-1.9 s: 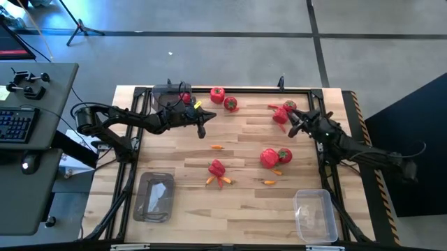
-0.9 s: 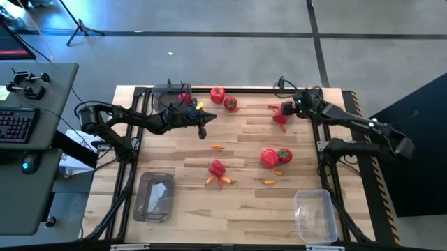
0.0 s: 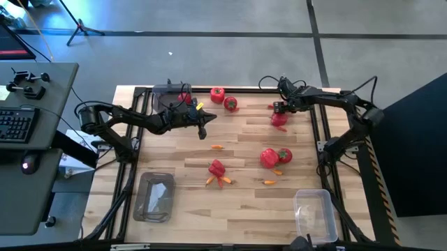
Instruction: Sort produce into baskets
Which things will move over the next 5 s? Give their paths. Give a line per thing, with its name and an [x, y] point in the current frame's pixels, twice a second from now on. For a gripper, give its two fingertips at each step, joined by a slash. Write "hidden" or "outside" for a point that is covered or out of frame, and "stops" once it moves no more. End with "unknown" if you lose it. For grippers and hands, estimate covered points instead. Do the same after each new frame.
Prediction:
red tomato with green stem: hidden hidden hidden [289, 105] [289, 105] hidden [233, 97] [229, 95] stops
robot's left gripper: [217, 116]/[217, 116] [217, 117]/[217, 117] [217, 118]/[217, 118] [216, 118]/[216, 118] [216, 118]/[216, 118] [218, 113]/[218, 113] [219, 100]/[222, 108] [217, 90]/[223, 102] stops
robot's right gripper: [282, 110]/[294, 109] [282, 109]/[294, 108] [283, 103]/[295, 101] [283, 107]/[295, 104] [282, 106]/[291, 104] [256, 98]/[264, 95] [227, 100]/[231, 96] [225, 99]/[228, 95] [225, 99]/[227, 95] [226, 96]/[229, 93] [227, 99]/[231, 98]

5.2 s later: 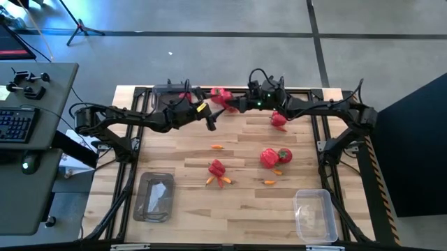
red tomato with green stem: [225, 98] [226, 99] [226, 103] [227, 109] [228, 111] stops
robot's left gripper: [221, 95]/[226, 108] [224, 95]/[228, 108] [224, 99]/[226, 111] [219, 108]/[219, 116] [218, 111]/[220, 113] [219, 105]/[221, 108] [217, 110]/[218, 110] [218, 111]/[221, 111] [223, 108]/[227, 108] [226, 111]/[231, 111] [226, 112]/[230, 113]
robot's right gripper: [226, 102]/[230, 100] [226, 104]/[229, 101] [227, 109]/[230, 104] [228, 117]/[230, 107] stops

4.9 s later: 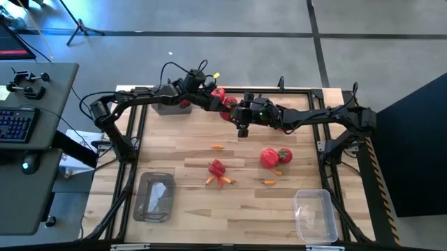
red tomato with green stem: [227, 113] [226, 114] [221, 107] [189, 99] [167, 95] [163, 96] [163, 98] [163, 102] stops
robot's left gripper: [226, 112]/[230, 113] [225, 113]/[228, 114] [220, 102]/[223, 105] [181, 91]/[189, 96] [162, 91]/[171, 95] [159, 91]/[168, 96] [160, 93]/[170, 98] [157, 91]/[167, 98] [160, 88]/[170, 94] [184, 92]/[186, 95] [187, 97]/[187, 97]
robot's right gripper: [228, 116]/[230, 105] [228, 119]/[230, 104] [239, 111]/[243, 98] [241, 103]/[241, 103] stops

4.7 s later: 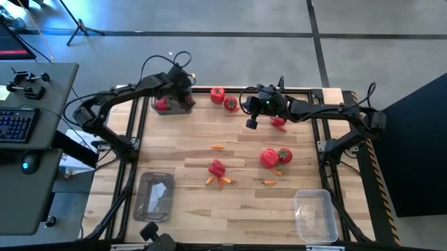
red tomato: [184, 99] [184, 98] [184, 97] hidden hidden hidden hidden hidden [167, 96] stops
robot's left gripper: [187, 96]/[187, 96] [187, 100]/[187, 100] [183, 99]/[183, 99] [187, 96]/[187, 96] [182, 94]/[182, 94] [179, 94]/[179, 94] [182, 96]/[182, 96] [177, 96]/[177, 96] [171, 96]/[171, 96] [171, 95]/[171, 95] [182, 93]/[182, 93]

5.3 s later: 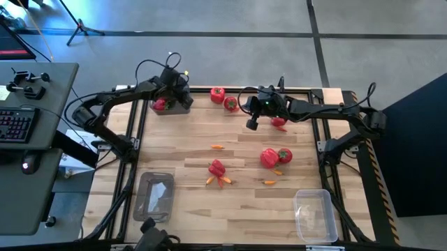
red tomato with green stem: [230, 103] [230, 103] [230, 103] [230, 103] [230, 103] [220, 104] [204, 104] [199, 103] [200, 104] [202, 103] [203, 101]
robot's left gripper: [188, 95]/[188, 95] [188, 91]/[188, 91] [186, 94]/[186, 94] [186, 94]/[186, 94] [187, 94]/[187, 94] [185, 92]/[185, 92] [178, 89]/[178, 89] [184, 102]/[185, 104] [190, 104]/[194, 109] [195, 102]/[200, 106] [199, 101]/[204, 105]
robot's right gripper: [242, 107]/[242, 107] [235, 110]/[239, 103] [229, 111]/[234, 97] [227, 110]/[231, 97] [229, 111]/[233, 100] [222, 107]/[226, 99] [200, 105]/[205, 96] [199, 109]/[201, 98] stops

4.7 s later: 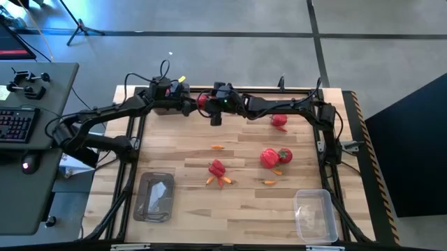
red tomato with green stem: [203, 102] [203, 101] [203, 100] [199, 98] [187, 92] [179, 91] [179, 91] [180, 94] [180, 97] hidden hidden
robot's left gripper: [198, 101]/[202, 106] [199, 100]/[204, 105] [200, 100]/[202, 104] [194, 96]/[197, 99] [183, 92]/[188, 95] [173, 93]/[178, 95] [175, 91]/[181, 93] [174, 90]/[182, 93] [180, 85]/[184, 88] [192, 90]/[192, 90] [196, 93]/[196, 93]
robot's right gripper: [202, 108]/[203, 97] [203, 109]/[203, 98] [203, 108]/[204, 96] [205, 107]/[206, 94] [207, 107]/[210, 94] [208, 104]/[210, 97] [209, 101]/[209, 100] [209, 101]/[209, 100] [213, 102]/[213, 102] [216, 111]/[216, 111] [242, 124]/[242, 124]

